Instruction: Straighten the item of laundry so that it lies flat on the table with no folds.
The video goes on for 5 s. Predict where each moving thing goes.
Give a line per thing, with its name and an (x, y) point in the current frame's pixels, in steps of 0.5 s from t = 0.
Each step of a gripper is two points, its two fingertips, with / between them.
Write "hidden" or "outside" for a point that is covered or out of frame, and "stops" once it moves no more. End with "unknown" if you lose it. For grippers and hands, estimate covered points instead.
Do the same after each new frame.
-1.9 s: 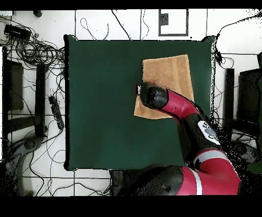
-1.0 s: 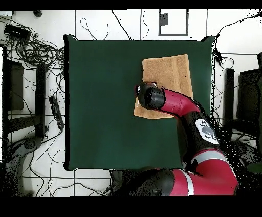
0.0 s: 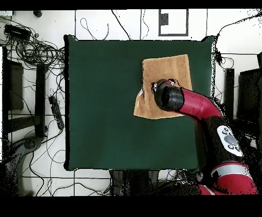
gripper: (158, 83)/(166, 81) (159, 82)/(168, 81) (159, 82)/(167, 81) (159, 82)/(167, 81) (158, 83)/(166, 81) (152, 85)/(159, 83) (146, 86)/(153, 84) (144, 86)/(152, 84) (143, 87)/(150, 86) (143, 85)/(150, 84) (146, 80)/(147, 80)

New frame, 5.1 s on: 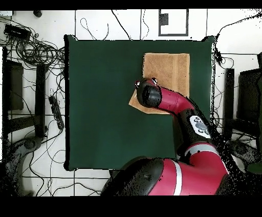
tan towel: (164, 84) (164, 85) (164, 88) (164, 92) (165, 97) (165, 97) (167, 96) (169, 96) (170, 95) stops
gripper: (146, 80)/(147, 80) (146, 81)/(147, 81) (147, 88)/(148, 88) (147, 94)/(148, 93) (147, 99)/(148, 99) (149, 99)/(150, 99) (154, 98)/(155, 98) (160, 96)/(161, 96) (161, 95)/(162, 95) (163, 93)/(163, 93) (164, 91)/(165, 91)

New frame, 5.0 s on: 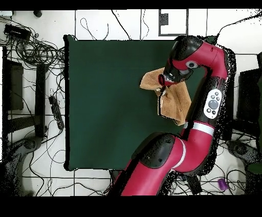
gripper: (163, 91)/(165, 90) (160, 89)/(167, 88) (160, 87)/(167, 86) (163, 80)/(169, 79) (190, 73)/(199, 69) (214, 67)/(226, 63) (222, 67)/(235, 63) (210, 77)/(221, 73) (192, 75)/(202, 72) (181, 79)/(191, 77) (169, 83)/(178, 81)

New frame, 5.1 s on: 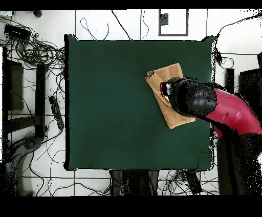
gripper: (169, 83)/(179, 81) (159, 85)/(168, 83) (148, 84)/(158, 83) (135, 82)/(144, 81) (132, 74)/(141, 73) (138, 70)/(148, 68) (157, 69)/(166, 68) (165, 65)/(175, 64) (160, 63)/(169, 61) (154, 61)/(163, 59) (148, 62)/(157, 60)

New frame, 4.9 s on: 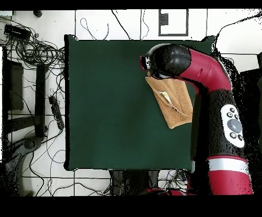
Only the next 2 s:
gripper: (148, 62)/(157, 60) (145, 62)/(153, 60) (144, 59)/(153, 57) (149, 57)/(158, 53) (158, 52)/(168, 48)

